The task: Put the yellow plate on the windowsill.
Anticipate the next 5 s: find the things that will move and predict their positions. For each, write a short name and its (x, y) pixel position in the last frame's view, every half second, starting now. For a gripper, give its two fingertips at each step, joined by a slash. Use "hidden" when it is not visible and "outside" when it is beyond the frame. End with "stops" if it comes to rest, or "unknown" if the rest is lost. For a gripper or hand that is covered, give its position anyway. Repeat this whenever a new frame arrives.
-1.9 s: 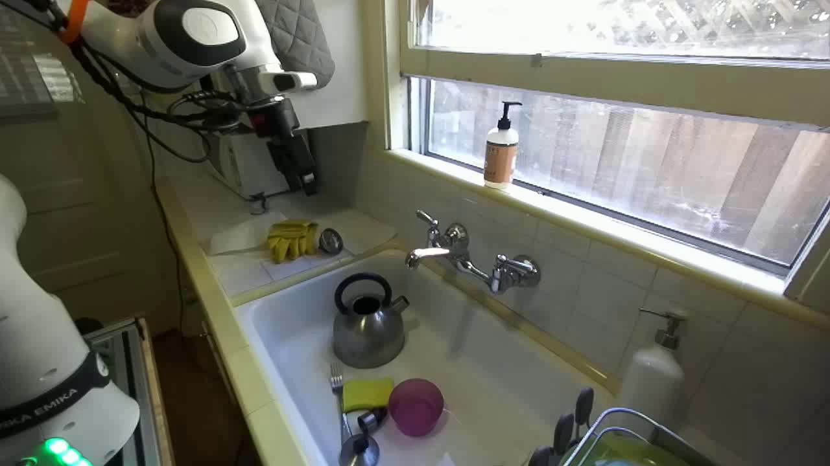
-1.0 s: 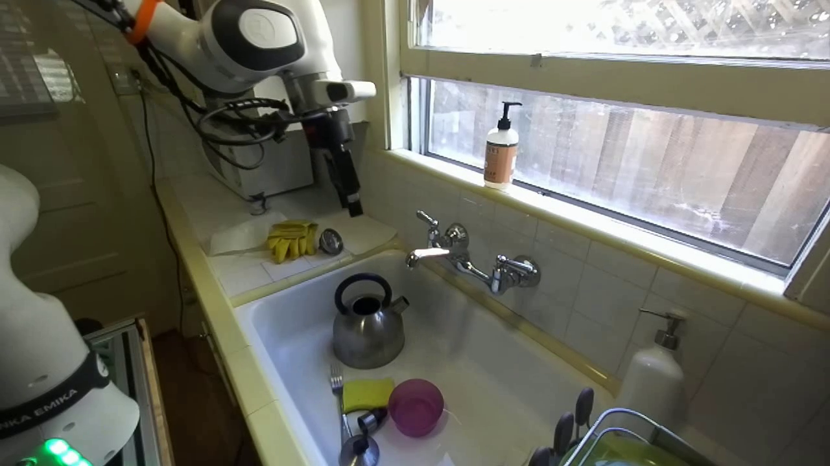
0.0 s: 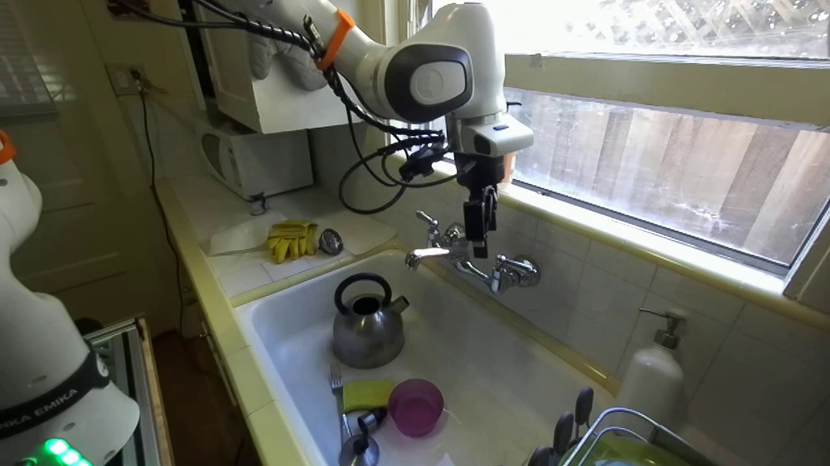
gripper: (482, 257)/(490, 232) (528, 293)/(540, 259) (566, 374)/(586, 323) outside/(608, 417) outside/(607, 415) outside/(630, 462) outside outside outside outside outside

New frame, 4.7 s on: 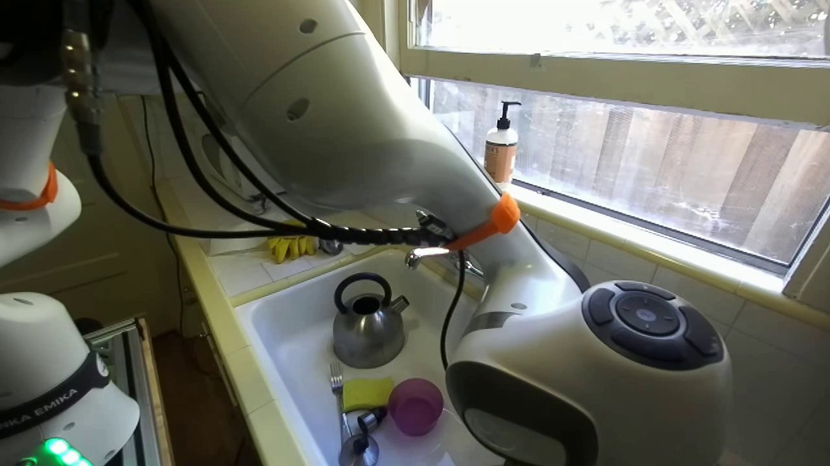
yellow plate: hidden hidden hidden hidden (664, 462) (666, 434) (647, 386) (617, 338) (587, 277) (573, 236) (570, 217)
gripper: outside outside outside outside outside outside (652, 446)/(652, 446) (612, 395)/(612, 395) (586, 329)/(586, 329) (567, 266)/(567, 266) (576, 260)/(576, 260)

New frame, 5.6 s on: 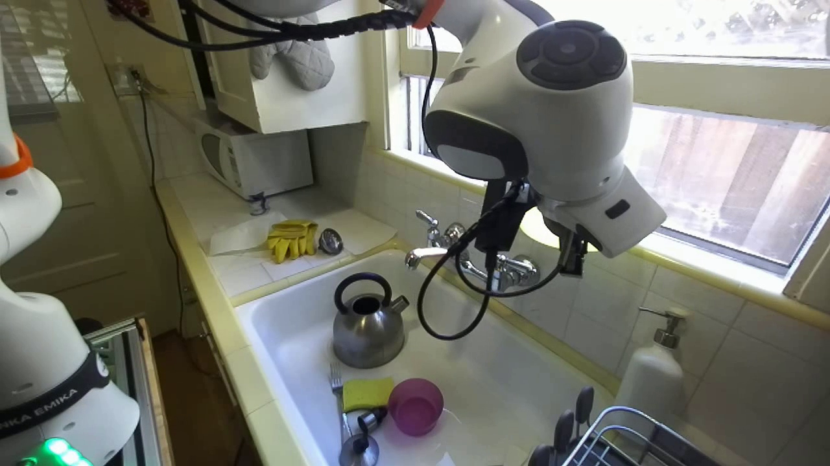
yellow plate: (571, 217) (576, 214) (582, 210) (587, 207) stops
gripper: (573, 258)/(573, 258) (576, 248)/(576, 248) (586, 246)/(586, 246) (591, 242)/(591, 242) (589, 243)/(589, 243) (592, 236)/(592, 236) (590, 237)/(590, 237) (590, 237)/(590, 237) (591, 237)/(591, 228) (594, 245)/(592, 214) (596, 251)/(593, 212)

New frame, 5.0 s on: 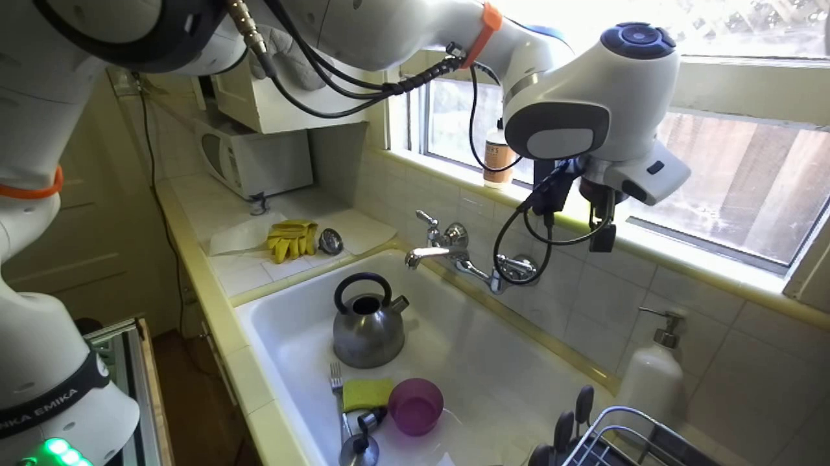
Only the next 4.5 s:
gripper: (596, 251)/(593, 212) (600, 248)/(598, 225) (604, 245)/(602, 227) (610, 247)/(607, 231) (615, 251)/(611, 232) (618, 257)/(611, 227) (621, 254)/(610, 211) (625, 243)/(606, 199) (625, 217)/(590, 176) (615, 197)/(570, 162)

